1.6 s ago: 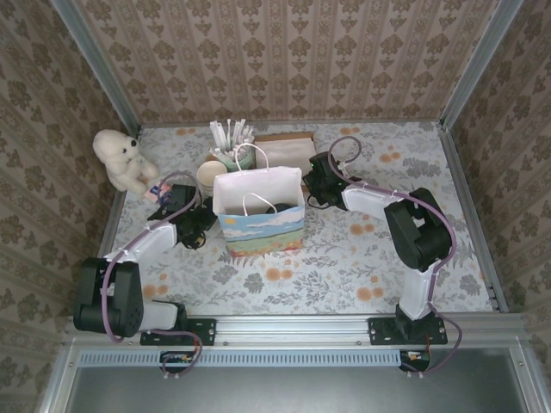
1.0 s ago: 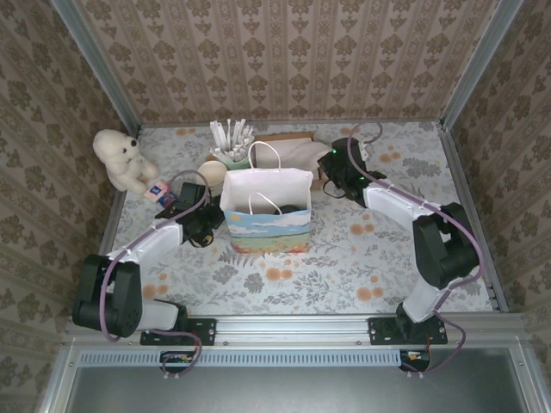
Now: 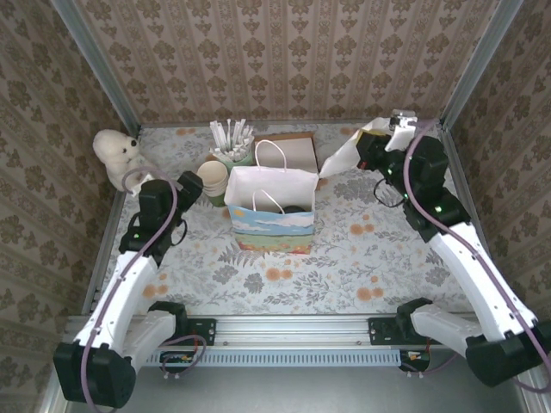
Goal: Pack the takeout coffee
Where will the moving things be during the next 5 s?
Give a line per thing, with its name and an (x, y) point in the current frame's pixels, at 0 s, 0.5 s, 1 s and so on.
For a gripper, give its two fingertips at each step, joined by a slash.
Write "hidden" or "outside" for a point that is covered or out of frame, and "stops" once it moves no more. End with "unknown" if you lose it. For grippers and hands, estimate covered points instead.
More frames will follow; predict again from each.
white paper napkin: (357, 145) (336, 143) (314, 141) (294, 141) (276, 142) (270, 140) (270, 145) (269, 153) (268, 161) (267, 167) (268, 181)
robot's left gripper: (174, 201)/(193, 179) (167, 165)/(194, 153) (187, 133)/(214, 137) (230, 140)/(242, 179) (238, 132)/(250, 170) (244, 142)/(244, 142) (243, 160)/(244, 160) (245, 169)/(245, 170) (245, 159)/(246, 165) (195, 138)/(226, 149) (170, 181)/(203, 173)
robot's right gripper: (360, 132)/(361, 132) (376, 142)/(377, 142) (342, 125)/(342, 124) (293, 111)/(294, 111) (280, 113)/(281, 113) (259, 131)/(289, 124) (315, 166)/(347, 133) (277, 173)/(286, 150) (279, 162)/(280, 161) (285, 163)/(286, 163) (276, 190)/(276, 189)

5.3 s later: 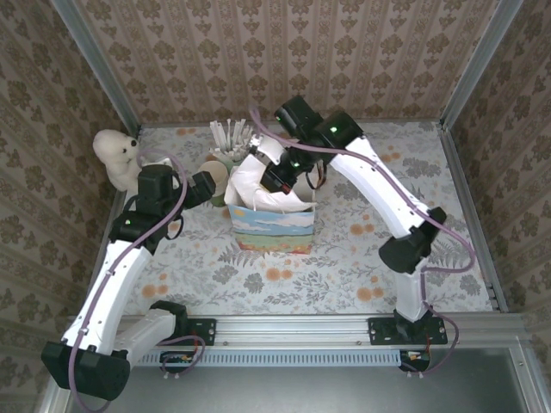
white paper napkin: (265, 187) (265, 193) (267, 197) (269, 201) (270, 202) (271, 200) (275, 200) stops
landscape-print paper bag: (272, 209) (272, 209) (272, 209) (273, 210) (273, 210) (277, 209) (282, 210) stops
robot's left gripper: (177, 192)/(206, 180) (190, 211)/(217, 198) (199, 212)/(224, 199) (200, 216)/(224, 203) (202, 216)/(225, 202) (208, 214)/(229, 199) (219, 214)/(241, 200) (168, 202)/(197, 188) (153, 207)/(185, 201) (180, 199)/(209, 203) (174, 194)/(202, 197)
robot's right gripper: (263, 187)/(264, 186) (260, 195)/(261, 195) (256, 210)/(257, 210) (257, 219)/(262, 211) (251, 205)/(264, 183) (250, 164)/(277, 137) (300, 148)/(337, 136) (399, 170)/(433, 185) (399, 196)/(430, 209) (372, 192)/(402, 195) (367, 188)/(396, 187)

